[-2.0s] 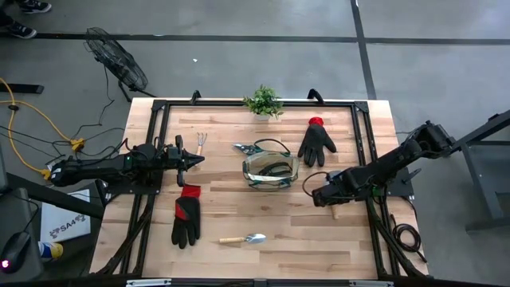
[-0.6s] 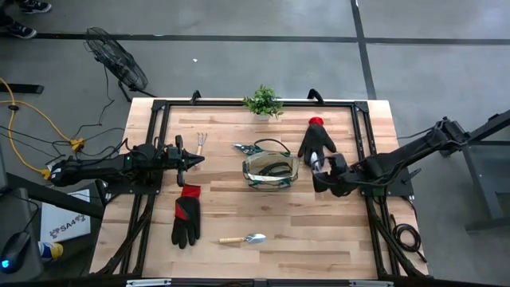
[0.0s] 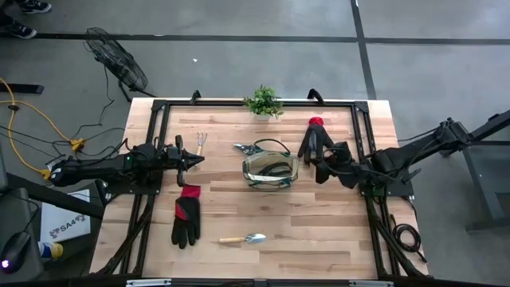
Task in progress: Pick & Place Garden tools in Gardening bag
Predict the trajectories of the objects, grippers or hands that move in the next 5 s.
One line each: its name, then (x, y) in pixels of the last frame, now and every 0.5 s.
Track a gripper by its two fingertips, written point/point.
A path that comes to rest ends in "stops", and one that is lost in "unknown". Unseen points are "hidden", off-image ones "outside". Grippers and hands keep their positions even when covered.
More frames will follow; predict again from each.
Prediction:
wooden-handled trowel: (311, 150) (305, 144) (297, 143) (289, 144) (277, 147) (268, 151) (266, 154) (264, 151) (265, 152) (268, 153) (270, 156)
robot's right gripper: (310, 160)/(312, 159) (303, 146)/(304, 144) (298, 147)/(299, 145) (288, 147)/(289, 144) (277, 147)/(278, 144) (271, 155)/(271, 152) (267, 154)/(268, 152) (266, 153)/(267, 151) (266, 155)/(266, 152) (272, 156)/(272, 154) (275, 159)/(275, 156)

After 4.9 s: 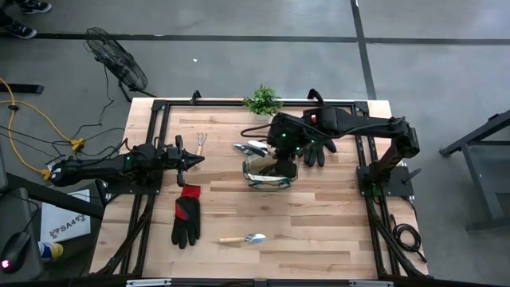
wooden-handled trowel: (270, 155) (269, 159) (269, 162) (269, 167) (270, 168) (271, 169) (270, 172) (270, 173) (270, 174) (270, 175) hidden
robot's right gripper: (274, 157)/(274, 155) (273, 163)/(274, 160) (274, 164)/(275, 162) (274, 166)/(274, 163) (276, 165)/(276, 163) (276, 166)/(276, 163) (275, 168)/(275, 165) (276, 166)/(276, 163) (276, 168)/(276, 166) stops

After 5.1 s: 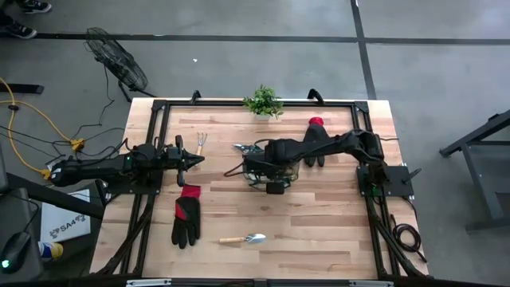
robot's right gripper: (274, 172)/(274, 169) (272, 174)/(272, 172) (272, 174)/(272, 171) (272, 176)/(273, 170) (274, 175)/(274, 168) (273, 170)/(273, 163) (274, 168)/(274, 161) (276, 164)/(277, 156) (278, 158)/(280, 151) (287, 148)/(289, 141) (288, 144)/(290, 137)

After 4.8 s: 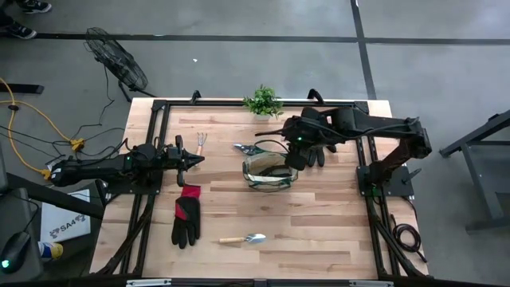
robot's right gripper: (288, 145)/(290, 137) (288, 139)/(291, 132) (279, 130)/(283, 124) (266, 125)/(270, 119) (261, 126)/(266, 122) (259, 134)/(264, 130) (255, 146)/(259, 142) (255, 152)/(258, 143) stops

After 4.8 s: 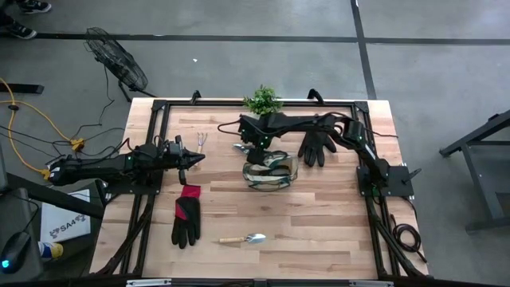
green pruning shears: (253, 151) (252, 151) (252, 151) (252, 151) (252, 151) (252, 151) (252, 151) (252, 151) (249, 141) (247, 134) (244, 130)
robot's right gripper: (255, 155)/(258, 146) (256, 154)/(258, 148) (257, 153)/(257, 152) (256, 151)/(256, 151) (254, 153)/(255, 150) (254, 157)/(257, 150) (256, 155)/(257, 153) (256, 153)/(256, 152) (253, 142)/(254, 141) (252, 135)/(252, 134) (249, 130)/(250, 129)

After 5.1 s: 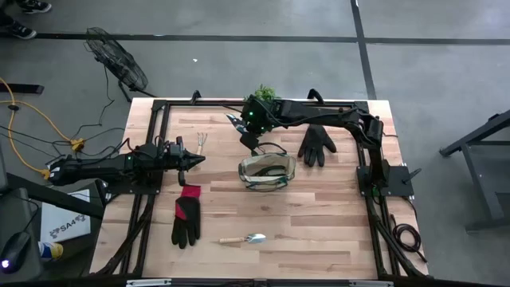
green pruning shears: (243, 129) (225, 125) (213, 120) (222, 108) (232, 94) (246, 87) (257, 109) (260, 130) (254, 141) (251, 146) (246, 149)
robot's right gripper: (247, 129)/(248, 128) (226, 123)/(227, 121) (217, 121)/(217, 120) (222, 118)/(222, 117) (232, 94)/(231, 92) (253, 86)/(254, 85) (269, 108)/(271, 106) (273, 127)/(275, 126) (263, 139)/(264, 137) (264, 139)/(265, 138) (259, 144)/(259, 143)

